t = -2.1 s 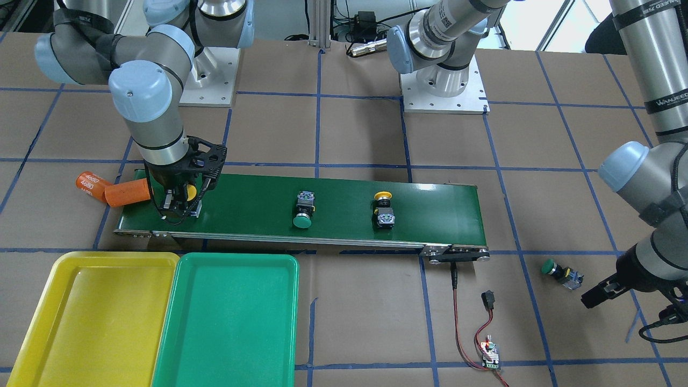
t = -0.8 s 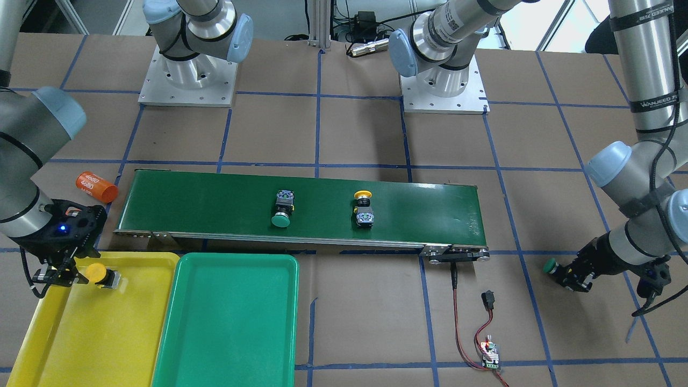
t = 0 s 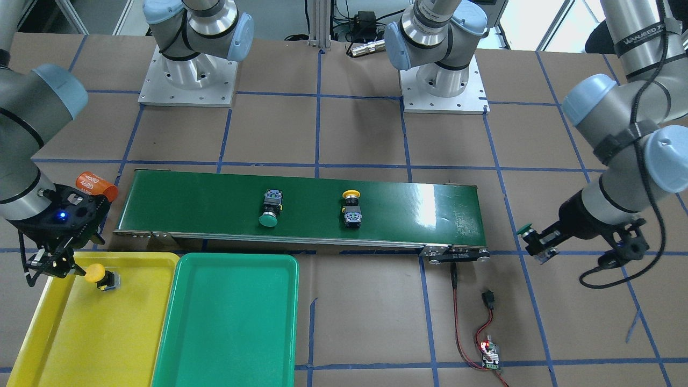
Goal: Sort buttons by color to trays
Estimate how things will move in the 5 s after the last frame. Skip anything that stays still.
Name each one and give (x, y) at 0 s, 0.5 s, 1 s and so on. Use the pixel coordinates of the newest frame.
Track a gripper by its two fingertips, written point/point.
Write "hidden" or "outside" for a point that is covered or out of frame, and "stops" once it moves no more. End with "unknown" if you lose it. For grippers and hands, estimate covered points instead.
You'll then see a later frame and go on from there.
green mushroom push button: (271, 207) (266, 207) (257, 207) (248, 207) (241, 207) (233, 206) (225, 206) (217, 205) (210, 205) (202, 205) (196, 211)
yellow push button with black and grey body: (351, 209) (347, 209) (337, 208) (329, 207) (322, 207) (314, 207) (307, 207) (299, 206) (292, 206) (284, 205) (276, 205)
slim green push button with yellow band: (536, 243) (487, 228) (451, 217) (438, 215) (431, 215) (423, 215) (415, 214) (408, 214) (401, 214) (393, 214) (386, 214)
robot's left gripper: (544, 247)/(534, 253) (474, 228)/(460, 229) (452, 218)/(438, 218) (456, 222)/(432, 222) (479, 199)/(435, 198) (485, 172)/(434, 170) (485, 166)/(434, 165) (485, 164)/(435, 164) (485, 163)/(434, 163) (493, 164)/(442, 164) (485, 171)/(434, 170)
robot's right gripper: (99, 246)/(81, 275) (128, 230)/(103, 257) (159, 217)/(133, 242) (170, 216)/(143, 238) (187, 215)/(155, 229) (196, 203)/(164, 208) (206, 188)/(175, 192) (213, 188)/(173, 190) (223, 192)/(183, 195) (222, 198)/(186, 201) (206, 204)/(188, 206)

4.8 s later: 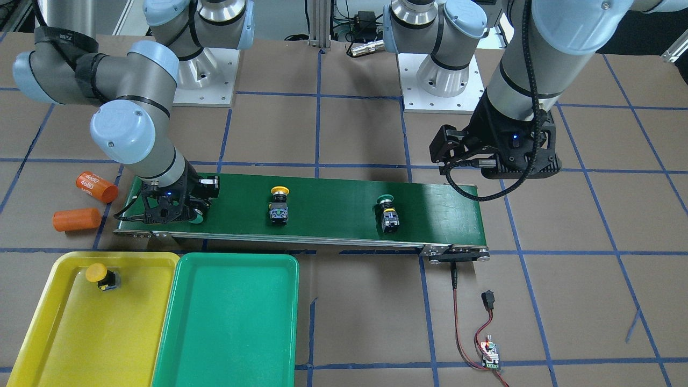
green mushroom push button: (198, 205) (192, 219) (192, 258) (195, 312) stops
yellow push button with black and grey body: (278, 205) (274, 205) (265, 205) (255, 204) (248, 204) (240, 203) (231, 203) (223, 202) (214, 202) hidden hidden
slim green push button with yellow band: (388, 214) (383, 213) (375, 213) (365, 213) (357, 212) (350, 212) (342, 212) (333, 211) (325, 211) (316, 210) (309, 209)
robot's left gripper: (495, 169)/(443, 170) (480, 168)/(429, 166) stops
robot's right gripper: (209, 200)/(191, 202) (199, 229)/(181, 231) (194, 285)/(174, 288) (205, 295)/(172, 300) (205, 257)/(160, 263) (207, 205)/(164, 212) (217, 197)/(175, 200) (231, 199)/(190, 203) (232, 204)/(194, 207) (220, 211)/(201, 213) (193, 240)/(173, 241)

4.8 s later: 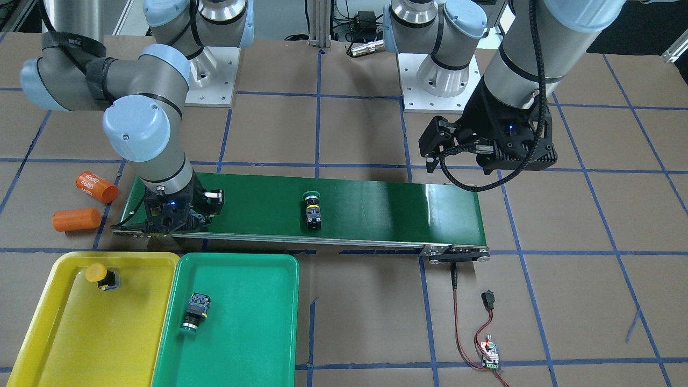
slim green push button with yellow band: (312, 210) (304, 209) (297, 209) (289, 209) (282, 208) (274, 208) (267, 207) (259, 207) (251, 207) (244, 207) (236, 207)
robot's left gripper: (482, 171)/(431, 169) (483, 171)/(432, 169) (492, 172)/(440, 172) (497, 173)/(444, 173) (498, 173)/(445, 172) (499, 171)/(446, 171) (510, 170)/(456, 171) stops
robot's right gripper: (208, 220)/(189, 222) (159, 285)/(138, 285) (147, 302)/(119, 302) (156, 286)/(108, 286) (174, 225)/(129, 225) (196, 203)/(155, 203) (226, 206)/(185, 205) (235, 208)/(193, 207) (245, 204)/(204, 205) (250, 204)/(210, 205) (250, 212)/(210, 213)

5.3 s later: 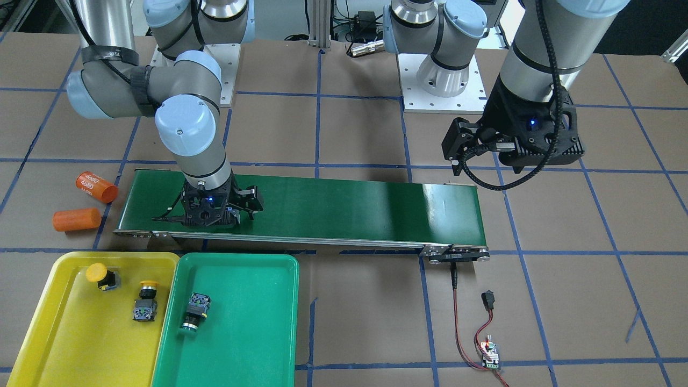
slim green push button with yellow band: (230, 207) hidden hidden hidden (228, 318) stops
robot's right gripper: (250, 215)/(210, 217) (240, 215)/(203, 218) (228, 219)/(213, 220) (225, 265)/(209, 266) (228, 304)/(206, 305) (232, 291)/(187, 294) (219, 224)/(163, 227) (216, 189)/(160, 191) (212, 185)/(155, 187) (208, 186)/(151, 187) (206, 185)/(150, 187)

